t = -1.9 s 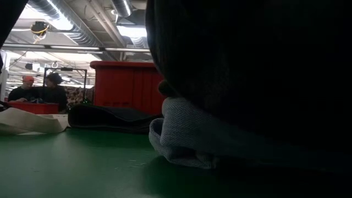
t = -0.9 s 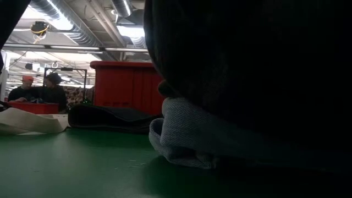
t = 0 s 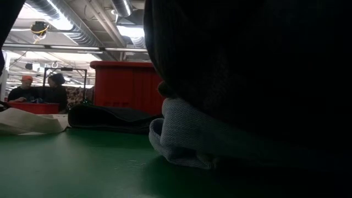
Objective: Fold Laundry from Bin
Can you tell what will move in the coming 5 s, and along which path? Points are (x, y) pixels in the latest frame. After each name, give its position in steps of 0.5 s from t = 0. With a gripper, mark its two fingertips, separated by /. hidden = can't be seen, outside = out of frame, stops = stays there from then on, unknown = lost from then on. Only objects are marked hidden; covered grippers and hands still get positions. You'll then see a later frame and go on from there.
folded black garment: (122, 119) (122, 119) (122, 119) (122, 119) (122, 119) (122, 120) (127, 119) (139, 108) (155, 87) (175, 69) hidden
left gripper: outside outside (120, 57)/(124, 54) (96, 88)/(104, 86) (77, 109)/(93, 108) (79, 115)/(99, 116) (89, 116)/(100, 117) (110, 90)/(115, 90) (138, 44)/(144, 42) (163, 23)/(168, 21) outside

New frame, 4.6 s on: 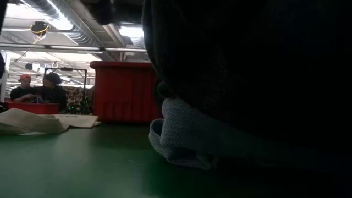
folded light blue jeans: (242, 137) (242, 137) (242, 137) (242, 137) (242, 137) (242, 137) (242, 137) (242, 137) (242, 137) (236, 139) (227, 139)
folded olive green garment: (247, 99) (247, 99) (247, 99) (247, 99) (247, 99) (247, 99) (247, 99) (247, 99) (247, 99) (241, 96) (234, 93)
dark gray garment: (253, 63) (253, 63) (253, 63) (253, 63) (253, 63) (253, 63) (253, 63) (253, 63) (253, 63) (250, 61) (244, 58)

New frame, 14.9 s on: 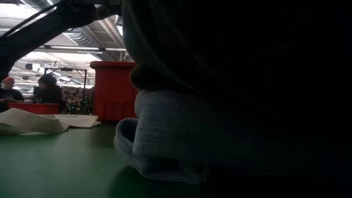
folded black garment: hidden hidden hidden hidden hidden hidden (207, 63) (210, 56) (212, 46) (211, 43) (206, 41)
folded light blue jeans: (224, 140) (224, 140) (224, 140) (224, 140) (226, 139) (228, 138) (231, 135) stops
folded olive green garment: (231, 92) (231, 92) (231, 92) (231, 92) (232, 93) (234, 95) (237, 100) stops
dark gray garment: (242, 57) (242, 57) (242, 57) (242, 57) (244, 58) (249, 61) (257, 70) (257, 72) (258, 75) (259, 79) (259, 81)
left gripper: outside outside outside outside outside outside (188, 33)/(193, 31) (190, 23)/(196, 21) outside outside outside

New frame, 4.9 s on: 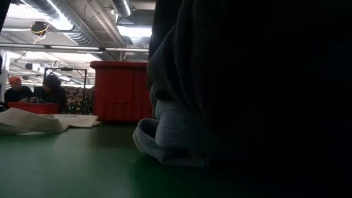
folded black garment: (206, 41) (206, 41) (205, 41) (205, 41) (205, 41) (206, 41) (212, 41) (216, 42) (218, 44) stops
folded light blue jeans: (231, 135) (231, 135) (231, 135) (231, 135) (231, 135) (231, 135) (231, 135) (234, 134) (237, 133) (248, 133) (250, 133)
dark gray garment: (259, 80) (260, 84) (259, 89) (259, 89) (259, 89) (259, 85) (259, 80) (261, 78) (263, 76) (269, 76) (271, 76)

